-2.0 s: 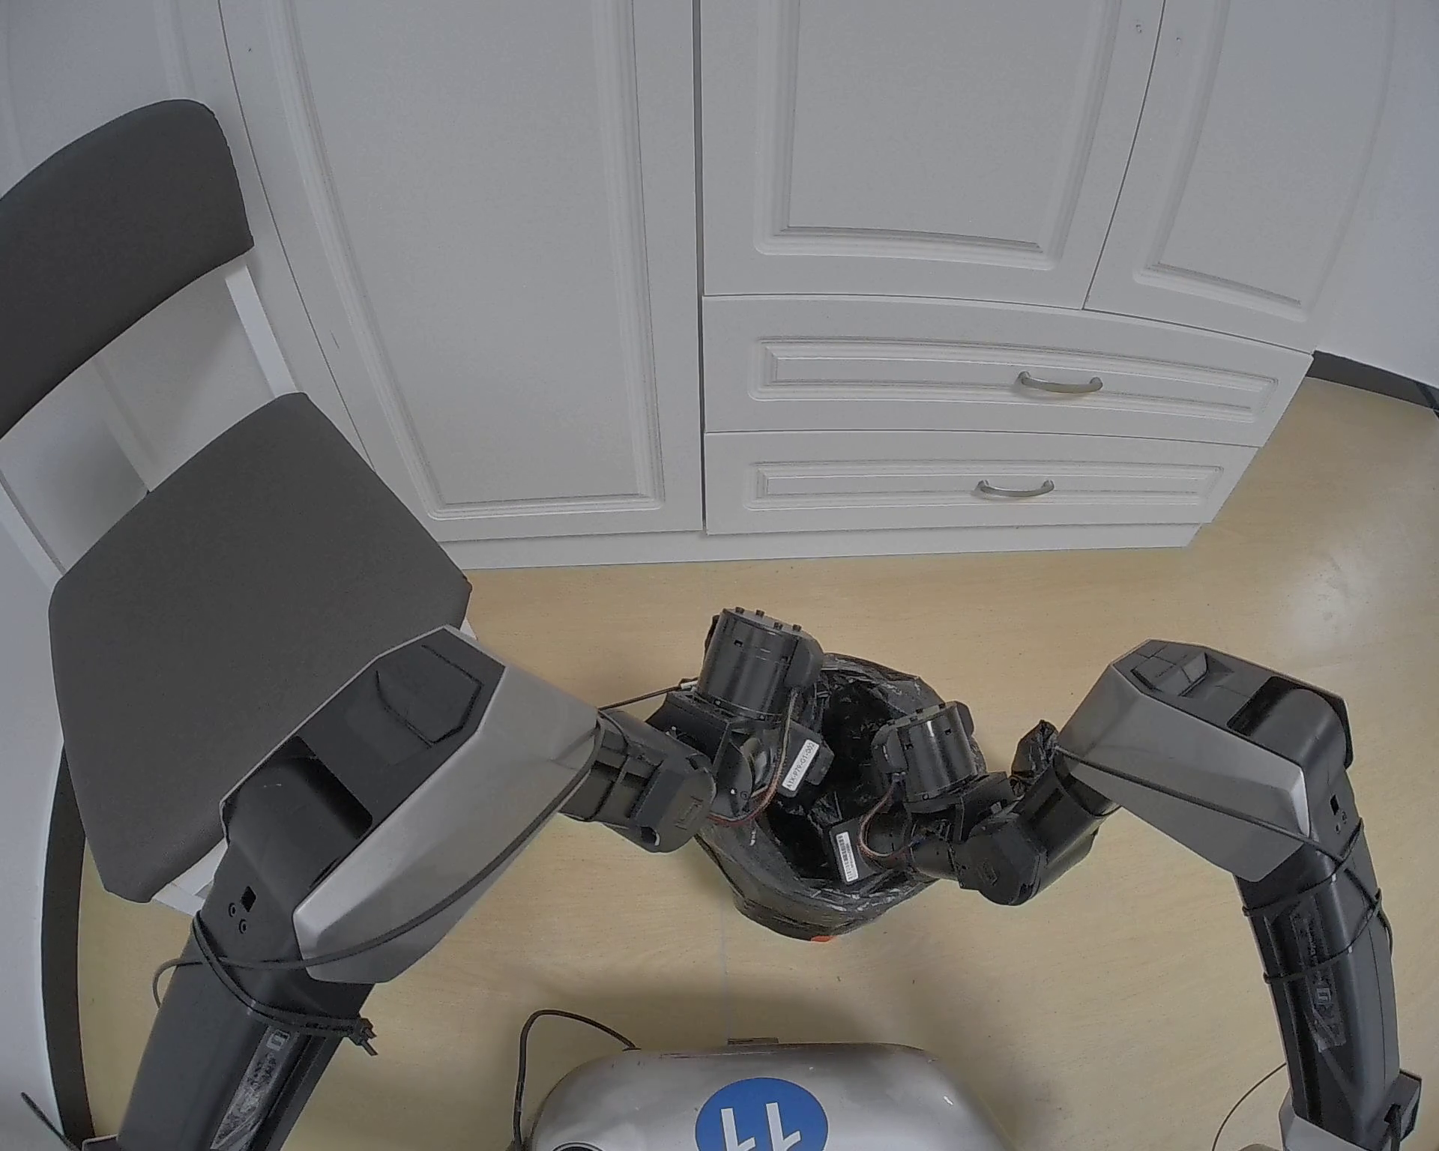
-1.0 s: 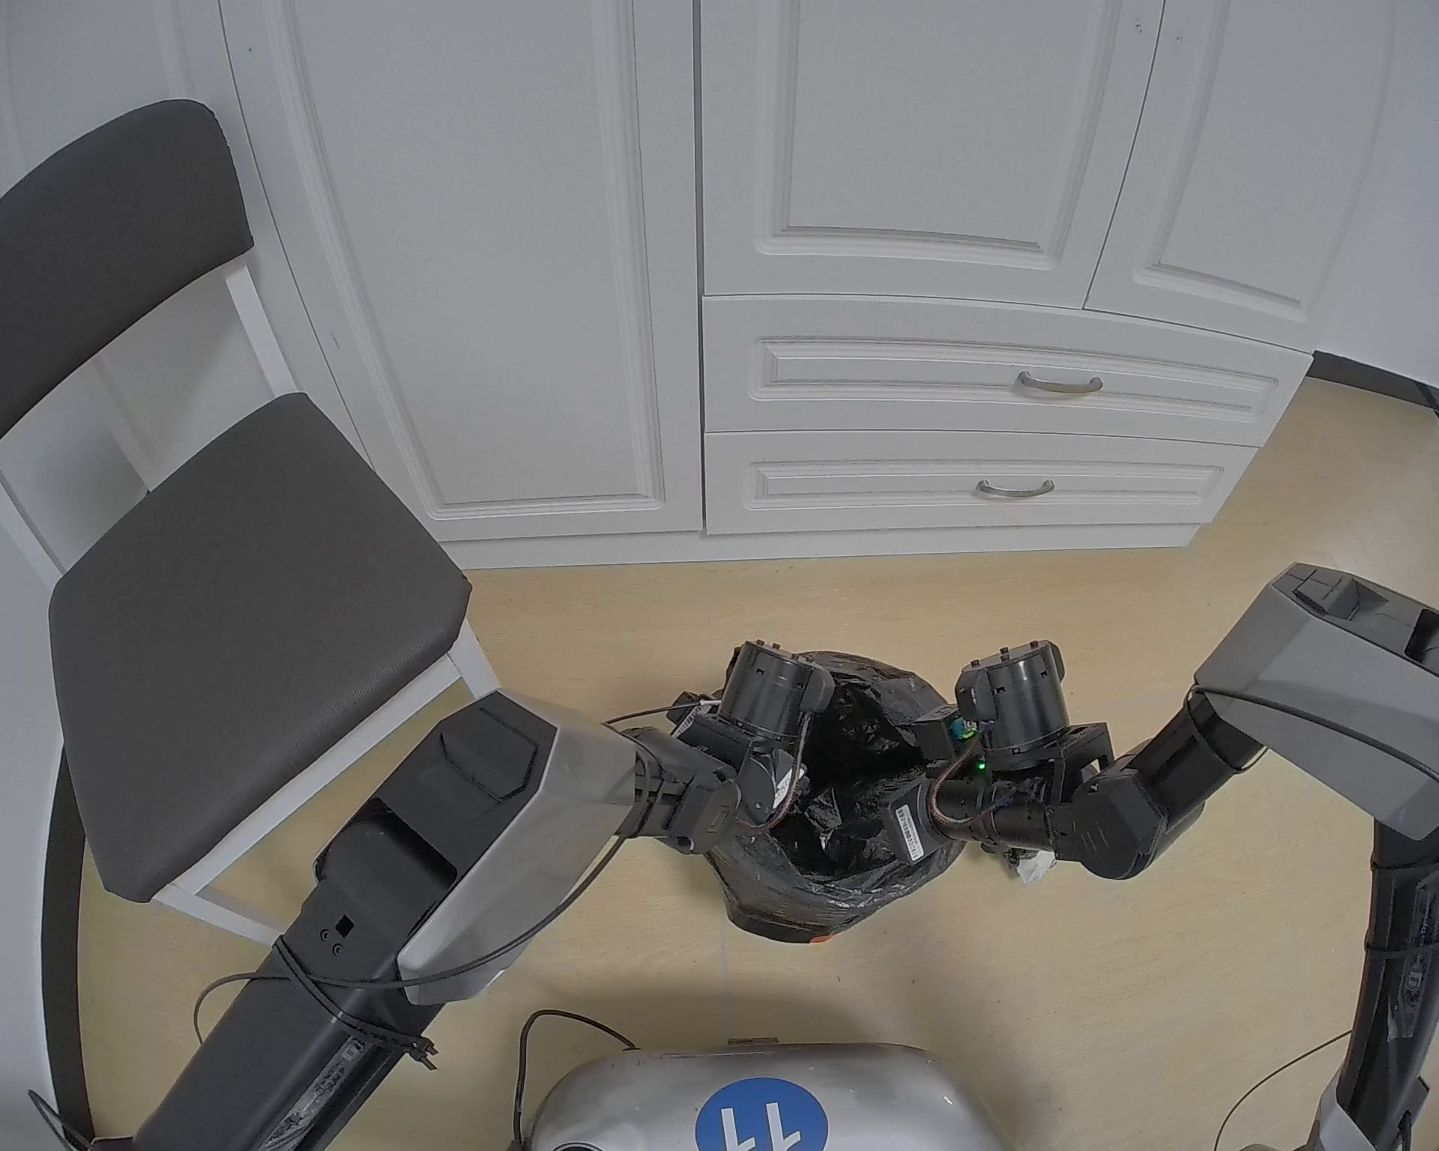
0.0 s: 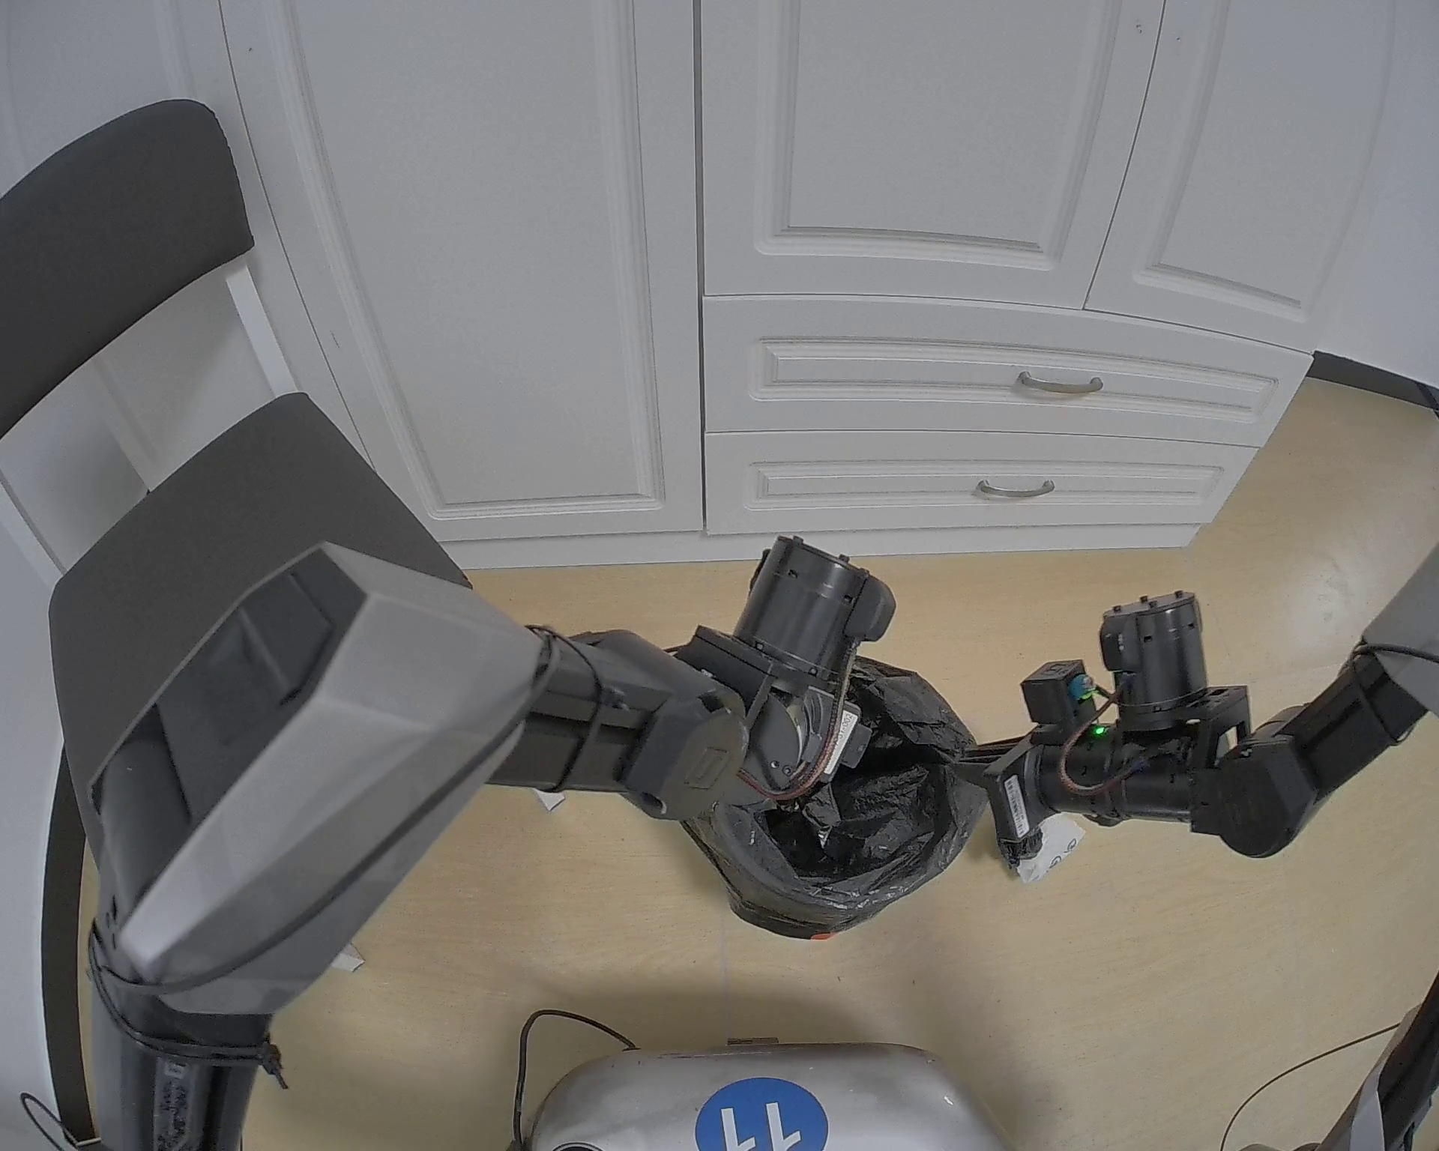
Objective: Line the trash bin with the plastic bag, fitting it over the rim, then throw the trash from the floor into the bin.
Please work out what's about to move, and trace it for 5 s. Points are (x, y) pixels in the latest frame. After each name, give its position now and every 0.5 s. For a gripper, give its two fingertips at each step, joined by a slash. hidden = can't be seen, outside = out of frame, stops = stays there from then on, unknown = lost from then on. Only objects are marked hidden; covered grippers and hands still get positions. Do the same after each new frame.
robot's left gripper: (724, 674)/(842, 727) (693, 655)/(831, 715) (595, 695)/(756, 766) (412, 814)/(567, 886) (248, 743)/(390, 795) (216, 722)/(356, 771) (154, 682)/(291, 737) (85, 640)/(215, 693) (75, 636)/(204, 690) (92, 660)/(224, 722) (95, 663)/(227, 727)
robot's right gripper: (958, 767)/(971, 758) (1027, 756)/(1106, 679) (1128, 823)/(1209, 755) (1229, 859)/(1309, 798) (1381, 820)/outside (1327, 784)/(1405, 752) (1254, 760)/(1327, 763) (1176, 712)/(1249, 729) (1071, 694)/(1144, 706) (1019, 770)/(1095, 771) (1006, 774)/(1080, 774)

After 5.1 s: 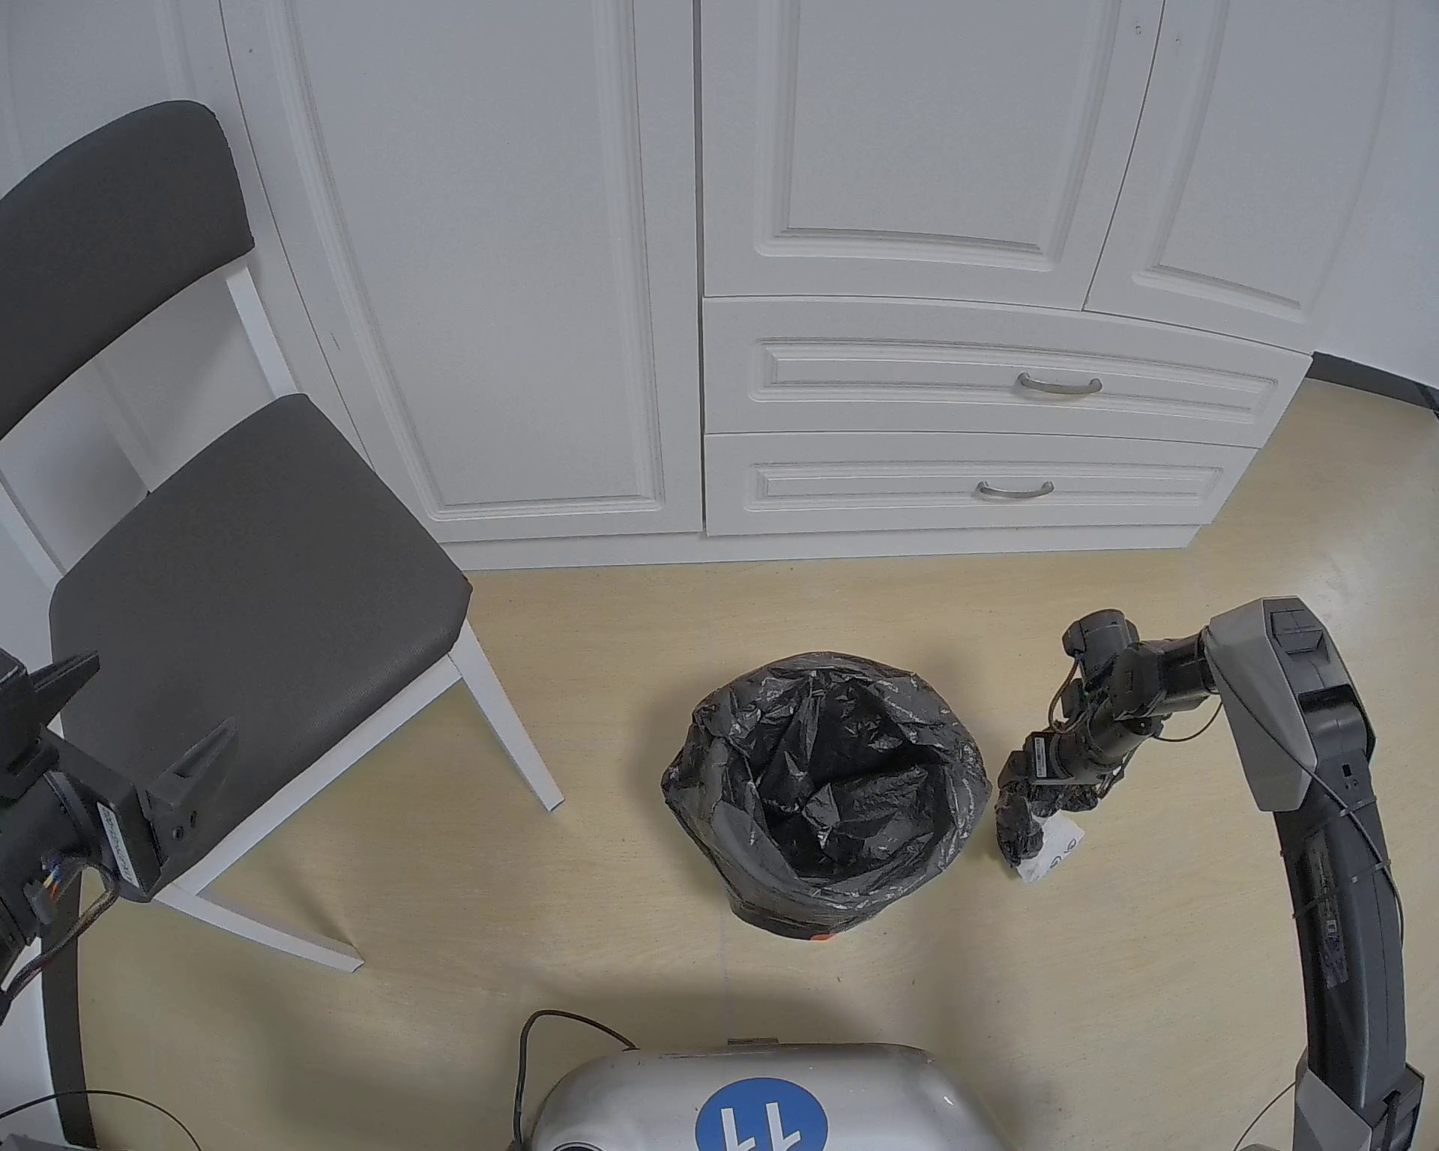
crumpled black bag with white paper: (1041, 800) (1041, 806) (1044, 813) (1055, 811) (1106, 761) (1149, 679) (1105, 658) (1039, 650) (955, 601) (900, 696) (851, 767)
robot's left gripper: (96, 665)/(228, 729) (112, 681)/(246, 750) (112, 681)/(246, 750) (110, 680)/(244, 749) (102, 673)/(235, 740) (85, 662)/(216, 730) (65, 653)/(195, 727) (42, 643)/(170, 720) (36, 642)/(163, 720) (39, 644)/(166, 725) (47, 651)/(175, 735)
robot's right gripper: (1004, 785)/(1079, 785) (1004, 836)/(1078, 828) (1003, 856)/(1077, 846) (1042, 852)/(1048, 851) (1103, 801)/(1108, 800) (1169, 704)/(1174, 703) (1159, 638)/(1166, 634) (1028, 752)/(1033, 747) (952, 662)/(957, 665) (910, 712)/(917, 716) (849, 800)/(856, 804)

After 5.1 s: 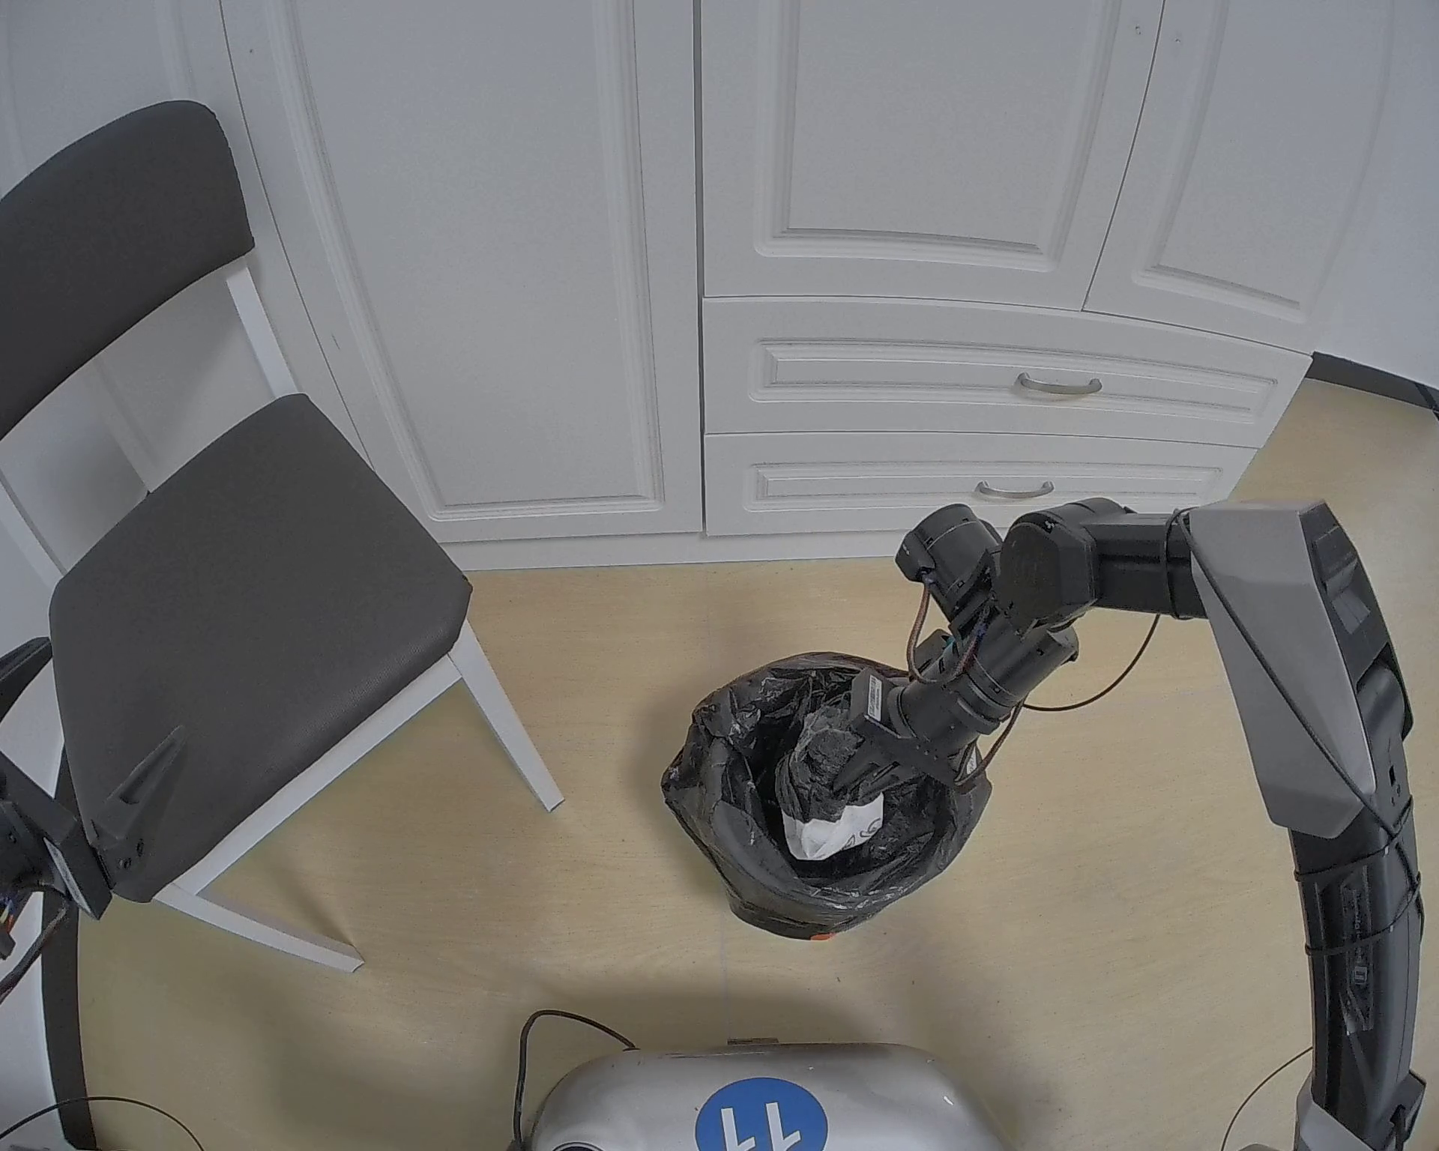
crumpled black bag with white paper: (841, 778) (863, 791) (886, 804) (865, 793) (815, 765) (801, 735) (824, 779) (837, 790) stops
robot's right gripper: (839, 793)/(846, 797) (825, 791)/(830, 794) (879, 828)/(885, 830) (864, 847)/(871, 848) (800, 787)/(807, 790) (783, 744)/(788, 747) (816, 813)/(822, 816) (844, 814)/(850, 816) (873, 795)/(879, 797) (845, 802)/(851, 803) (839, 809)/(845, 810)

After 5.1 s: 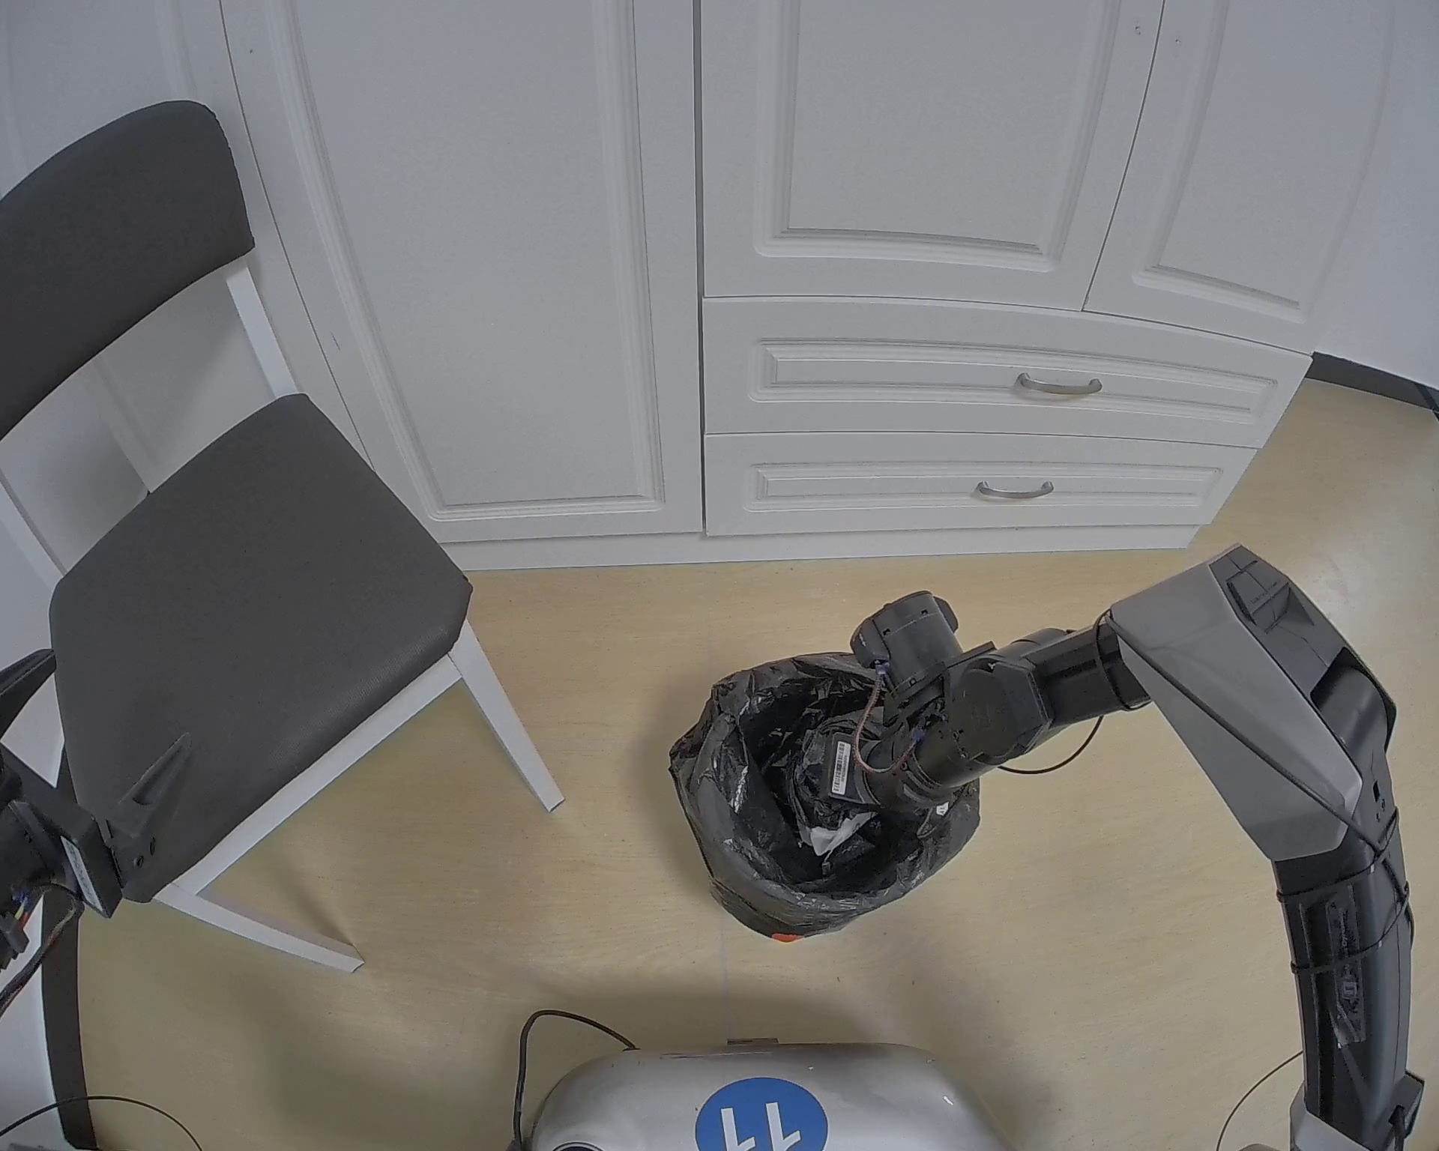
robot's left gripper: (53, 664)/(184, 745) (55, 667)/(186, 751) (58, 672)/(189, 758) (68, 678)/(200, 765) (74, 686)/(207, 774) (93, 701)/(226, 781) (105, 692)/(227, 726) outside/(75, 510) outside outside outside
robot's right gripper: (838, 808)/(845, 809) (792, 797)/(890, 819) (799, 798)/(898, 818) (820, 802)/(922, 816) (906, 811)/(1008, 818) (1023, 790)/(1108, 780) (1135, 745)/(1219, 713) (1284, 509)/(1356, 523) outside outside outside

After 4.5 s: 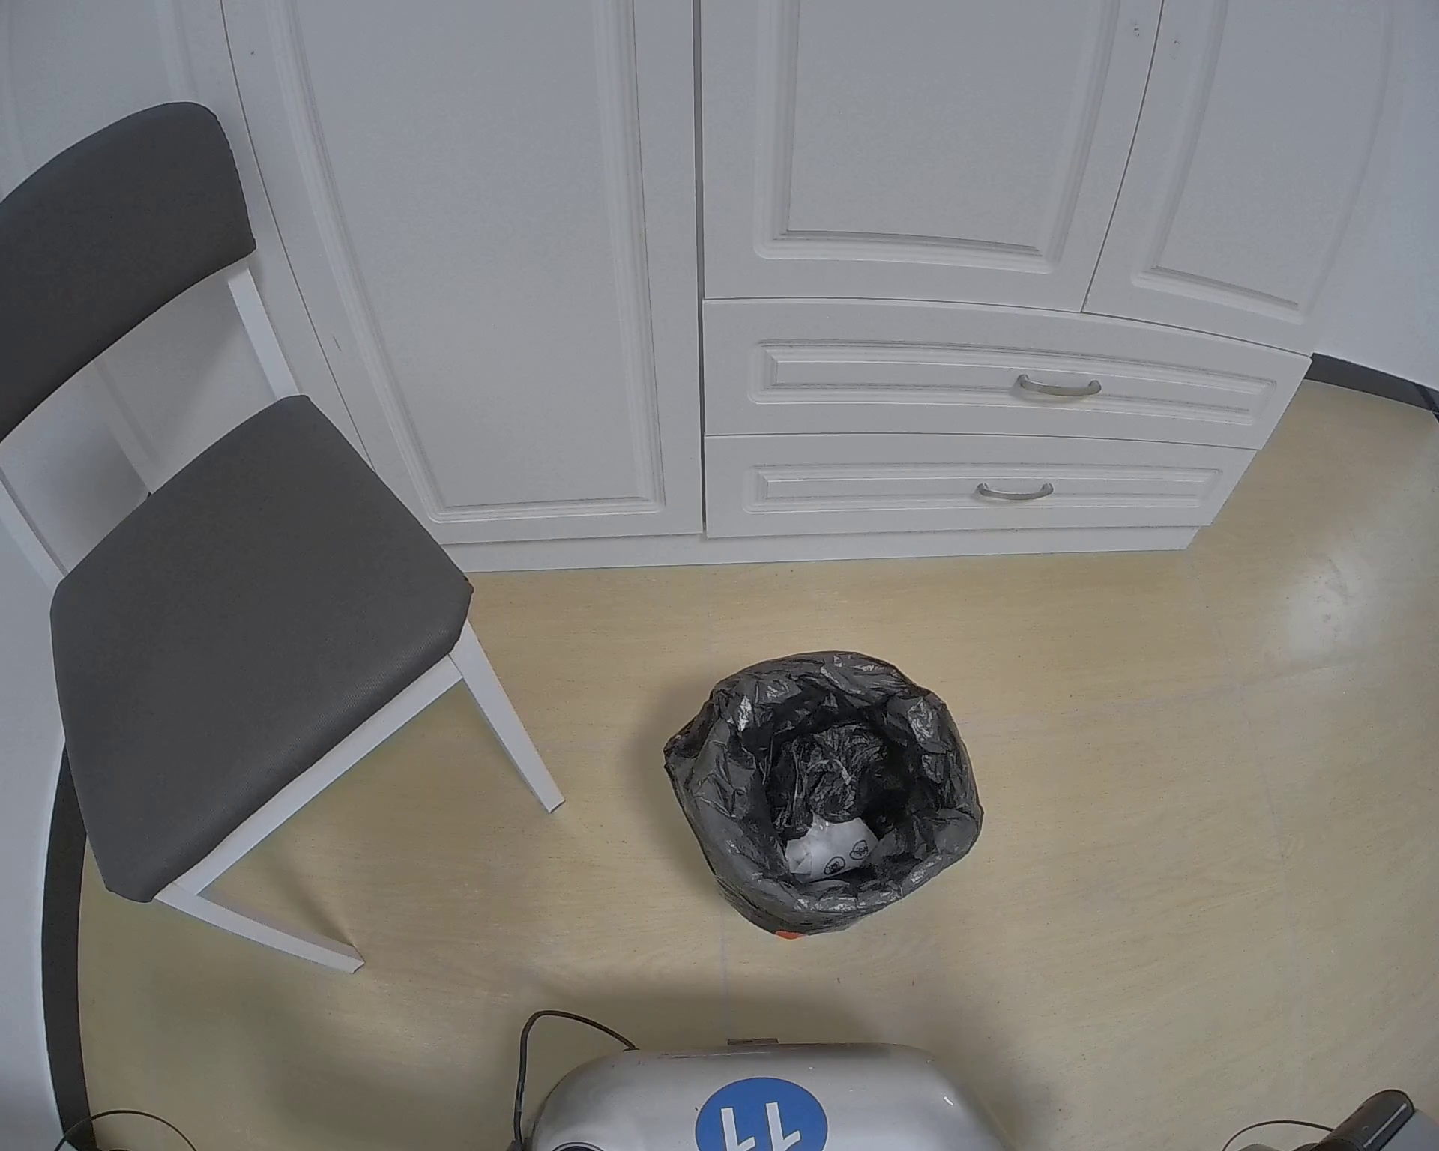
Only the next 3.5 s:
robot's left gripper: outside outside outside outside outside/(2, 911) (45, 949)/(152, 1006) (67, 971)/(176, 1028) (66, 970)/(175, 1027)
robot's right gripper: outside outside outside outside/(769, 177) outside (1388, 939)/outside (1337, 984)/(1417, 915) (1332, 988)/(1415, 923)

